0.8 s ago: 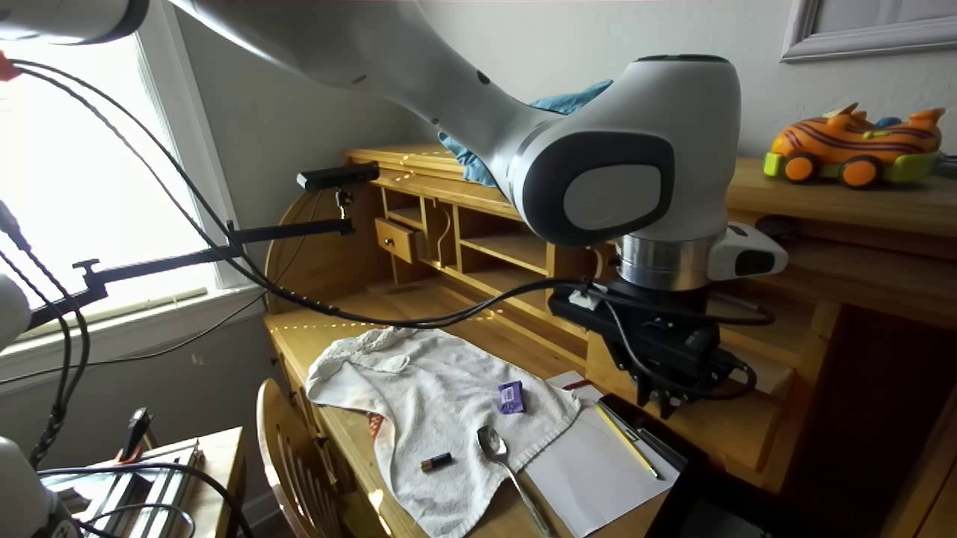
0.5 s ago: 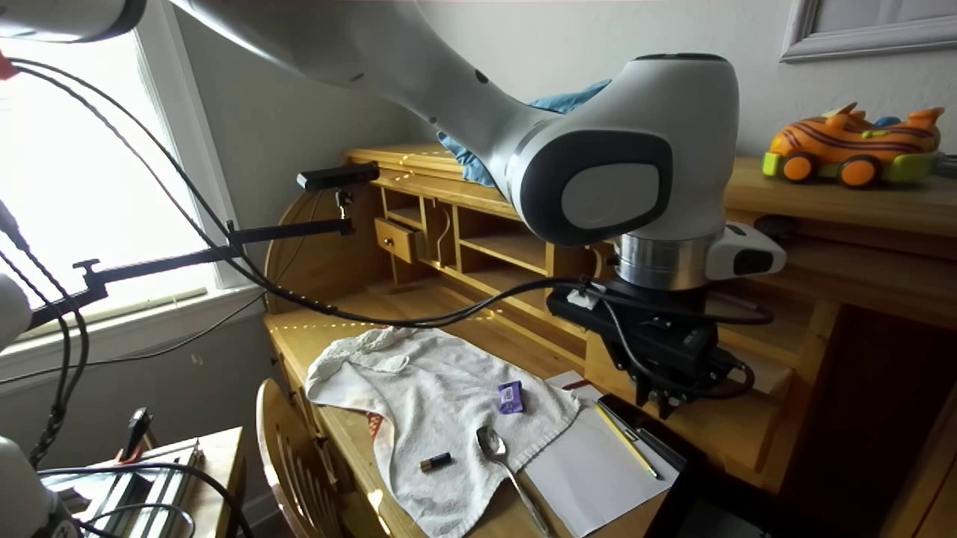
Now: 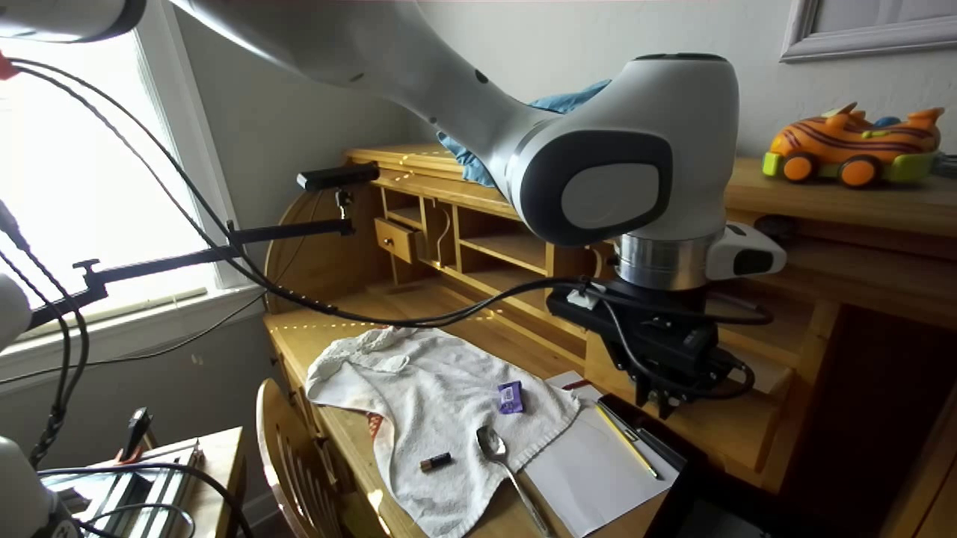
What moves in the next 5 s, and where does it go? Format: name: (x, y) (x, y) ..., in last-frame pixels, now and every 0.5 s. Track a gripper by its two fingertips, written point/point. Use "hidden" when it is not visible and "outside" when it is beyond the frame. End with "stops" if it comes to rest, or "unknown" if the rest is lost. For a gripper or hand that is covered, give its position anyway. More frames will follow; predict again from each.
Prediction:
wooden drawer with metal knob: (682, 392) (682, 392) (682, 392) (684, 389) (689, 384) (694, 379) stops
gripper: (665, 416)/(646, 406) (679, 419)/(625, 389) (671, 412)/(605, 374) (684, 416)/(617, 378) (705, 415)/(635, 382) (712, 408)/(642, 378) (715, 405)/(644, 375) (716, 405)/(646, 375) (695, 410)/(628, 375) (706, 408)/(639, 375) (714, 405)/(646, 373)

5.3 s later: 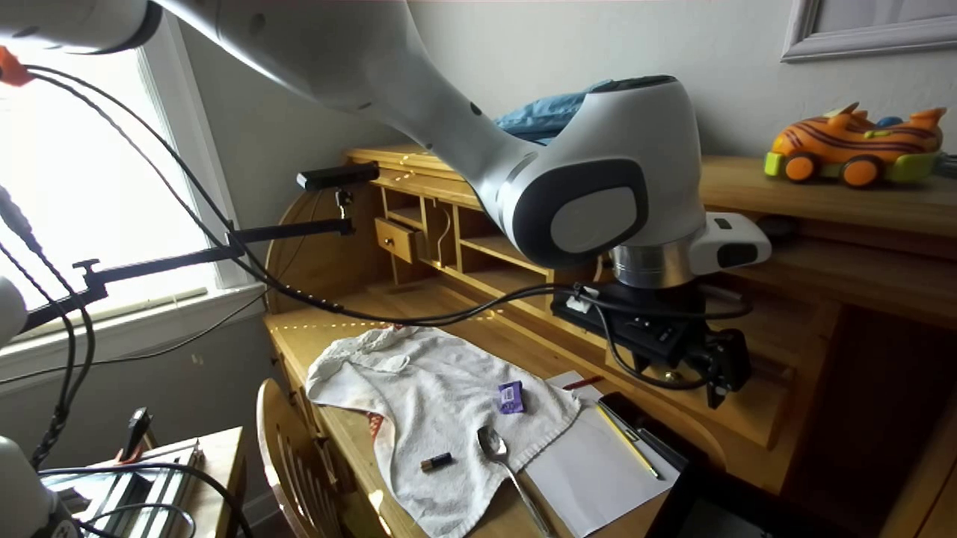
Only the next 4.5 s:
gripper: (714, 404)/(646, 372) (704, 402)/(638, 369) (726, 403)/(656, 372) (739, 398)/(678, 375) (721, 396)/(655, 363) (680, 402)/(617, 366) (636, 383)/(583, 352) (595, 350)/(552, 323) (568, 326)/(529, 304) (562, 325)/(524, 304)

